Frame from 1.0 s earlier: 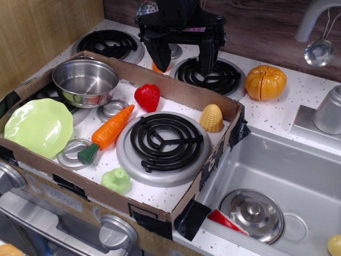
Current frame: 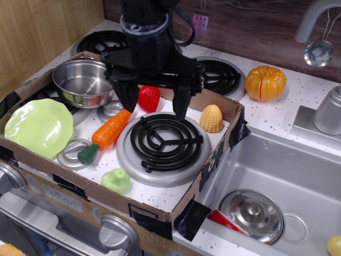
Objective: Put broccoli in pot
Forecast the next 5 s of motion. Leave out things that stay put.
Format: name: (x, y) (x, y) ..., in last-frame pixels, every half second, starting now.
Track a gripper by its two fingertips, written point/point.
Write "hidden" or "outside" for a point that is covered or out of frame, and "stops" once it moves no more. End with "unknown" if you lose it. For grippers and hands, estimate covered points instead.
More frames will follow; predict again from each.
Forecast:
green toy broccoli: (116, 180) (116, 180) (116, 180) (116, 180) (119, 181) (114, 180) (104, 148) (104, 102) (106, 50) (102, 61) (99, 71)
black robot gripper: (130, 111)/(180, 119) (118, 132)/(163, 144) (96, 158)/(139, 171) (97, 166)/(138, 179) (105, 174)/(141, 187) (115, 170)/(132, 176) (112, 136)/(125, 141) (111, 90)/(124, 95) (111, 38)/(124, 44) (97, 38)/(114, 46) (84, 37)/(104, 47)

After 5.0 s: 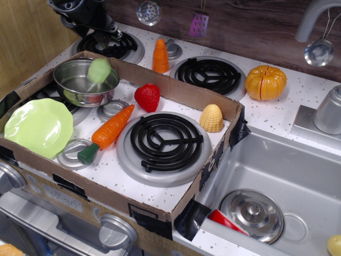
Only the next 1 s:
green toy broccoli: (99, 71) (100, 77) (100, 78)
black robot gripper: (84, 37)/(104, 47) (82, 42)/(112, 55) (82, 43)/(113, 57)

